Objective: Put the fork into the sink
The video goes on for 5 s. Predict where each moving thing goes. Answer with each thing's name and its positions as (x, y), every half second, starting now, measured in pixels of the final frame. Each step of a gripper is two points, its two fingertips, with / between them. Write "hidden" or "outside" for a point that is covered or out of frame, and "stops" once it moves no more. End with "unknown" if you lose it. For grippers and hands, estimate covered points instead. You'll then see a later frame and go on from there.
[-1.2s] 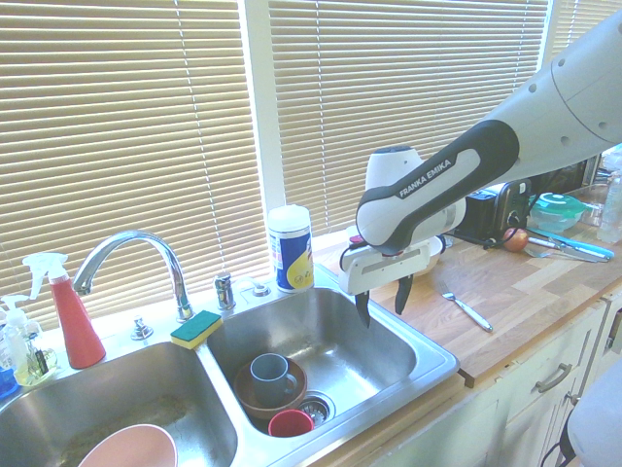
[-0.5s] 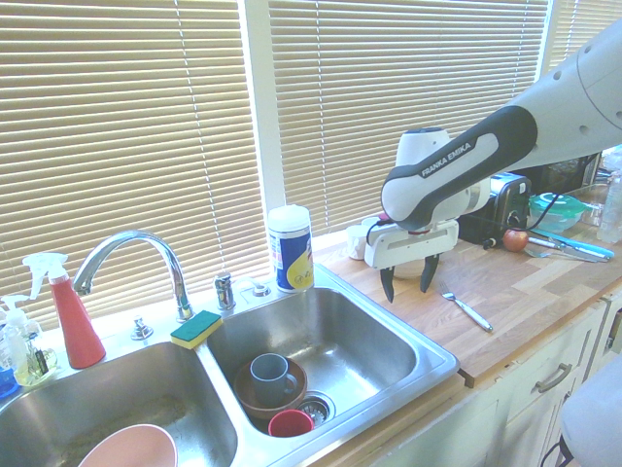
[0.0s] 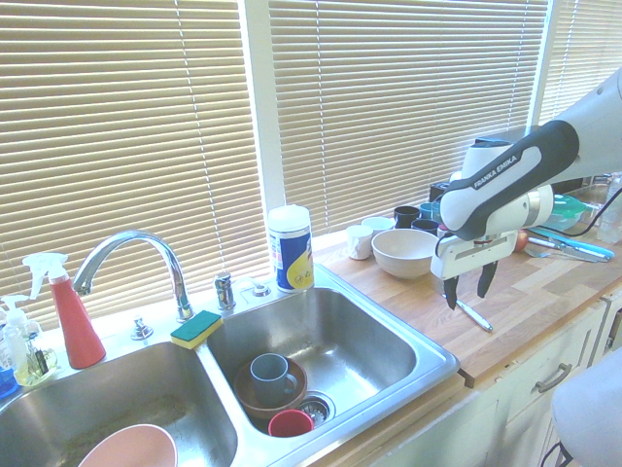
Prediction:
silver fork: (466, 307) (466, 307) (466, 307) (466, 307) (464, 308) (461, 309) (455, 298) (400, 284) (344, 295) (338, 339) (337, 371)
robot gripper: (453, 309)/(481, 298) (457, 322)/(485, 311) (456, 321)/(484, 312) (457, 320)/(481, 312) (459, 318)/(475, 313) (462, 317)/(469, 315) (458, 306)/(464, 304) (403, 292)/(409, 290) (349, 303)/(354, 301) (343, 347)/(349, 344) (340, 379)/(346, 377)

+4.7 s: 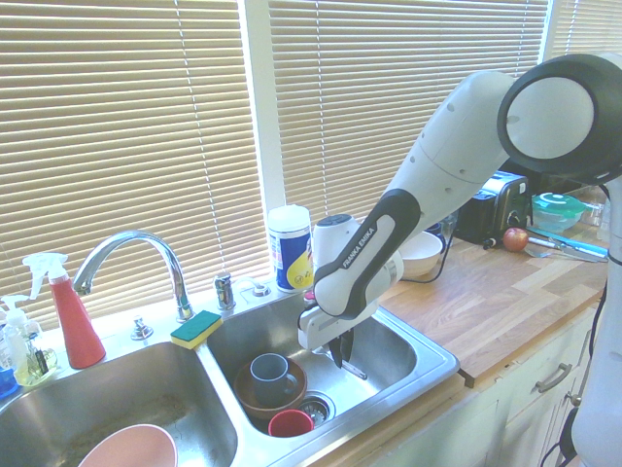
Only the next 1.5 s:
silver fork: (335, 359) (338, 379) (339, 388) (341, 392)
robot gripper: (340, 368)/(346, 365) (340, 386)/(345, 384) (341, 395)/(346, 392) (344, 398)/(350, 395)

